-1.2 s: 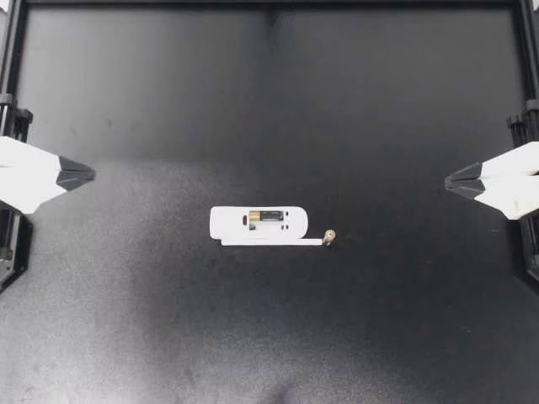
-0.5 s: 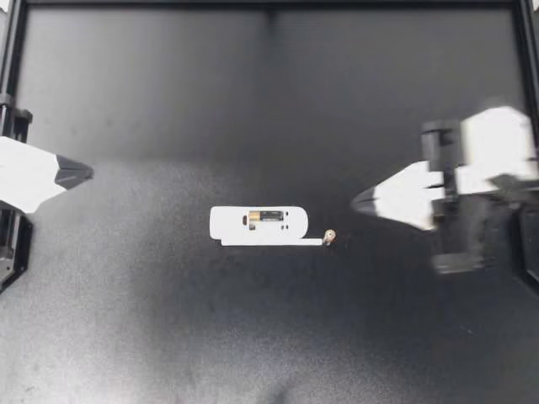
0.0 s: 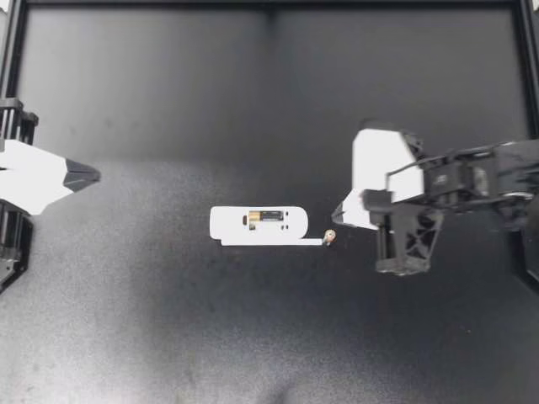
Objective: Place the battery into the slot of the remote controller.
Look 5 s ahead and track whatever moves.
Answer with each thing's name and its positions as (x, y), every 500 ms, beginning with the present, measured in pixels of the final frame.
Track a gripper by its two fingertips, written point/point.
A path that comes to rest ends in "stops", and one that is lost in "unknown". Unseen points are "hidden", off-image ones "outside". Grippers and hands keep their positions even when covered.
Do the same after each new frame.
black and copper battery: (328, 238) (328, 238) (328, 238) (328, 238) (328, 238) (322, 235) (298, 225) (287, 219) (278, 220) (273, 222) (269, 224)
robot's left gripper: (83, 172)/(83, 172) (86, 175)/(86, 175) (87, 177)/(87, 177) (87, 177)/(87, 177) (87, 177)/(87, 177) (96, 181)/(96, 181) (175, 199)/(175, 199) (209, 208)/(209, 208) (215, 213)/(215, 213) stops
robot's right gripper: (342, 216)/(342, 216) (334, 244)/(334, 202) (334, 250)/(334, 209) (332, 249)/(332, 211) (333, 242)/(333, 218) (331, 235)/(331, 221) (306, 230)/(306, 214) (299, 222)/(299, 208) (288, 223)/(288, 209) stops

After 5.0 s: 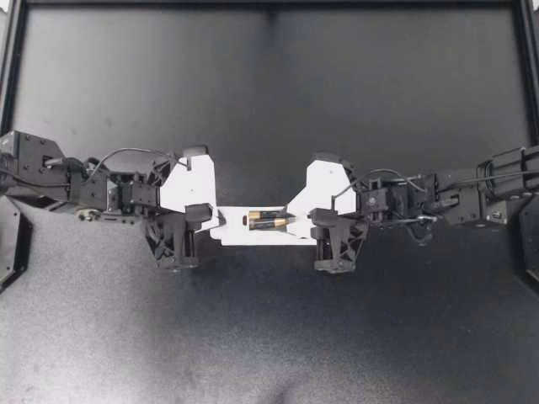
robot's left gripper: (214, 214)/(214, 214) (214, 214)/(214, 214) (214, 214)/(214, 214) (214, 214)/(214, 214) (214, 214)/(214, 214) (213, 215)/(213, 215) (215, 214)/(215, 214) (258, 210)/(258, 210) (266, 217)/(266, 217) (259, 206)/(259, 206) (240, 202)/(240, 202)
robot's right gripper: (287, 227)/(287, 213) (289, 234)/(290, 202) (292, 214)/(303, 192) (305, 210)/(306, 210) (294, 213)/(295, 213) (288, 220)/(289, 220) (304, 220)/(306, 219) (322, 203)/(324, 202) (325, 203)/(326, 202) (313, 197)/(314, 195) (315, 213)/(315, 211)

